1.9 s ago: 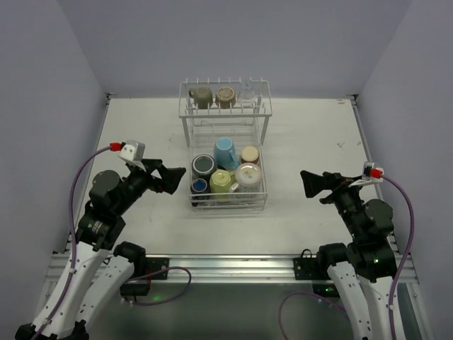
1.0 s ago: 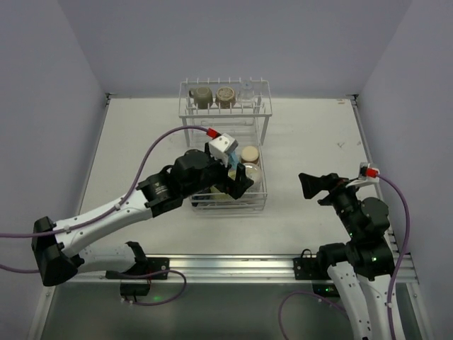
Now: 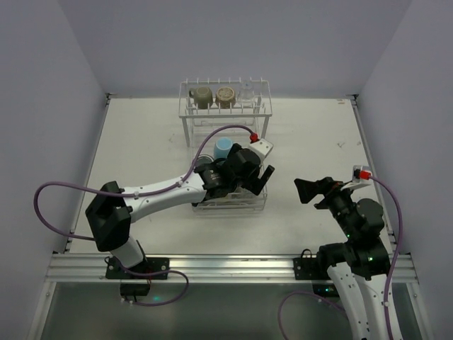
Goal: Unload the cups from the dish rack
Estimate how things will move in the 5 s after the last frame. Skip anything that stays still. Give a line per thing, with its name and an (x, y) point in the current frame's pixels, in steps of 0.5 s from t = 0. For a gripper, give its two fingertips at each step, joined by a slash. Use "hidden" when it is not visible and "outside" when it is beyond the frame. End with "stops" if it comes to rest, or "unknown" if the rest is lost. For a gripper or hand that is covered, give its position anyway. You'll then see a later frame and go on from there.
white floral mug with orange interior: (248, 179) (248, 179) (248, 179) (247, 177) (247, 171) (249, 165) (258, 164) (267, 165) (269, 172) (278, 165) (306, 141)
robot's left gripper: (240, 167)/(262, 181) (242, 167)/(263, 181) (243, 167)/(262, 180) (238, 165)/(258, 177) (231, 151)/(253, 162) (229, 143)/(251, 152) (240, 151)/(259, 158) (248, 153)/(261, 159) (245, 157)/(257, 165) (200, 147)/(222, 158) (170, 166)/(196, 177)
robot's right gripper: (297, 179)/(315, 181) (296, 180)/(314, 181) (295, 180)/(313, 181) (289, 176)/(305, 177) (281, 172)/(293, 173) (275, 172)/(282, 172) (269, 176)/(272, 173) (272, 177)/(270, 173) (274, 183)/(274, 182) (274, 169)/(275, 169) (304, 133)/(306, 134)

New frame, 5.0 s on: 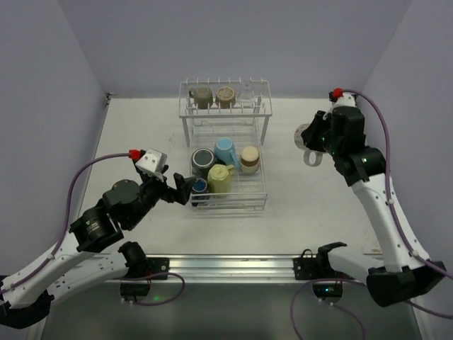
white floral mug with orange interior: (309, 139) (304, 137) (297, 143) stops
yellow-green mug: (220, 181) (220, 181) (220, 181) (220, 181) (220, 181) (220, 181) (220, 181) (220, 181) (227, 174) (247, 161) (255, 166)
robot's left gripper: (170, 167)/(195, 178) (162, 173)/(188, 183) (165, 172)/(191, 182) (175, 173)/(200, 183) (202, 170)/(226, 181) (209, 170)/(232, 180) (210, 171)/(234, 180) (213, 173)/(233, 181) (215, 168)/(235, 175) (229, 154)/(248, 161) (241, 159)/(256, 165)
robot's right gripper: (305, 133)/(306, 134) (296, 127)/(297, 128) (286, 138)/(287, 138) (278, 132)/(294, 133) (283, 130)/(306, 133) (275, 145)/(295, 147) (274, 147)/(293, 148) (273, 149)/(291, 150) (274, 154)/(288, 152) (266, 180)/(271, 176) (263, 185)/(263, 178)

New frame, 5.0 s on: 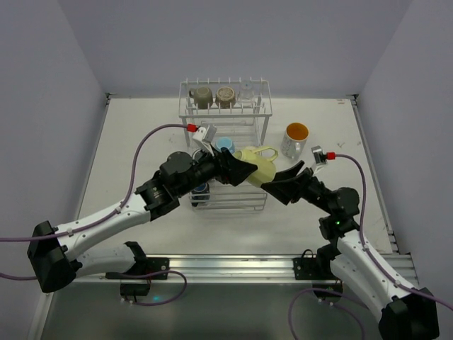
yellow-green mug: (256, 166) (258, 166) (263, 164) (302, 134) (333, 134) (327, 142) stops
robot's left gripper: (242, 160)/(256, 166) (245, 162)/(255, 167) (226, 160)/(242, 171) (185, 167)/(208, 177) (175, 176)/(199, 188) (177, 180)/(201, 191) (184, 182)/(207, 194) (194, 181)/(213, 190) (193, 179)/(214, 186) (195, 180)/(214, 185) (192, 180)/(211, 185)
robot's right gripper: (262, 185)/(263, 178) (259, 181)/(259, 180) (259, 172)/(260, 171) (306, 130)/(307, 130) (325, 128)/(327, 129) (318, 137)/(319, 138) (312, 129)/(324, 134) (309, 138)/(318, 142) (288, 157)/(296, 159) (286, 157)/(296, 159) (284, 158)/(293, 161)

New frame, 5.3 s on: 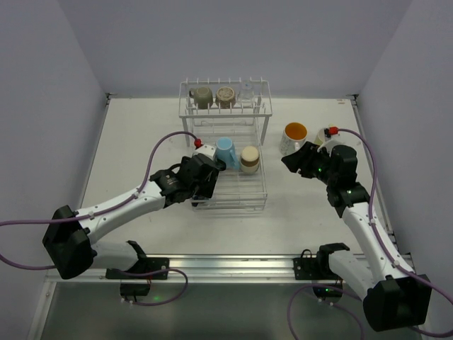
small dark blue mug: (200, 191) (201, 191) (203, 192) (210, 194) (215, 190) (221, 184) (228, 176) (234, 170) (243, 169) (252, 171) (262, 172)
robot's left gripper: (192, 181)/(210, 187) (195, 181)/(213, 187) (199, 182)/(212, 186) (208, 182)/(220, 187) (212, 181)/(224, 186) (216, 174)/(229, 179) (223, 159)/(236, 164) (225, 155)/(239, 160) (233, 152)/(245, 156) (241, 156)/(251, 159) (235, 156)/(250, 162)
robot's right gripper: (283, 158)/(293, 161) (283, 158)/(293, 161) (281, 159)/(295, 162) (277, 160)/(292, 163) (254, 173)/(267, 171) (247, 172)/(259, 171) (248, 176)/(257, 175) (248, 179)/(255, 178) (246, 178)/(249, 174) (254, 178)/(252, 173) (256, 179)/(256, 178)

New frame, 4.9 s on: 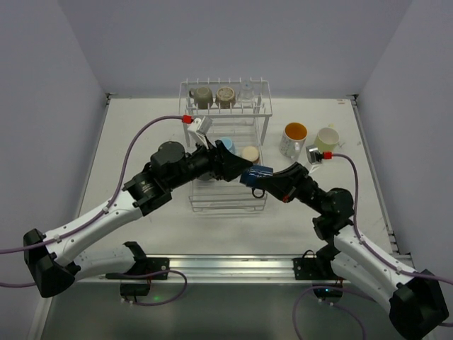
small dark blue mug: (256, 177) (286, 151) (335, 172) (338, 167) stops
robot's left gripper: (239, 158)/(251, 163) (205, 157)/(227, 167) (177, 177)/(201, 187) (178, 178)/(202, 190) (178, 178)/(202, 189) (181, 173)/(205, 182) (190, 162)/(215, 169) (198, 153)/(219, 165) (196, 152)/(217, 164) (195, 155)/(216, 166) (196, 160)/(215, 169)
robot's right gripper: (256, 179)/(256, 179) (281, 150)/(283, 151) (329, 167)/(331, 168) (331, 163)/(333, 164) (328, 161)/(334, 165) (319, 140)/(330, 147) (274, 167)/(287, 169) (270, 170)/(285, 170) (270, 172)/(284, 170) stops

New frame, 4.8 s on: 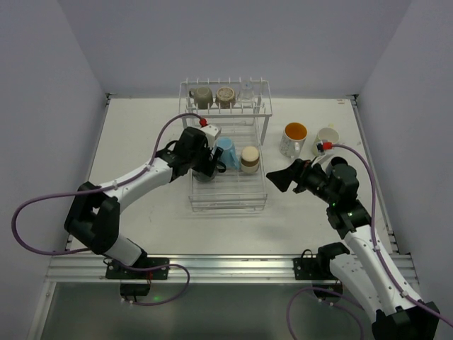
dark grey mug with black handle: (205, 166) (208, 163) (221, 161) (225, 162) (228, 163) (235, 169) (253, 166) (291, 160) (288, 175) stops
robot's left gripper: (197, 158)/(215, 167) (195, 157)/(215, 165) (203, 155)/(221, 157) (211, 159)/(222, 157) (217, 161)/(225, 159) (215, 165)/(226, 166) (207, 166)/(222, 172) (182, 166)/(205, 172) (179, 175)/(202, 182) (188, 171)/(211, 178) (199, 157)/(224, 160)
robot's right gripper: (268, 174)/(283, 172) (263, 178)/(275, 176) (247, 181)/(253, 175) (230, 183)/(234, 171) (222, 175)/(223, 170) (226, 180)/(226, 179) (237, 174)/(238, 173) (280, 161)/(282, 161) (276, 173)/(278, 173) (275, 173)/(278, 173) (265, 164)/(286, 164)

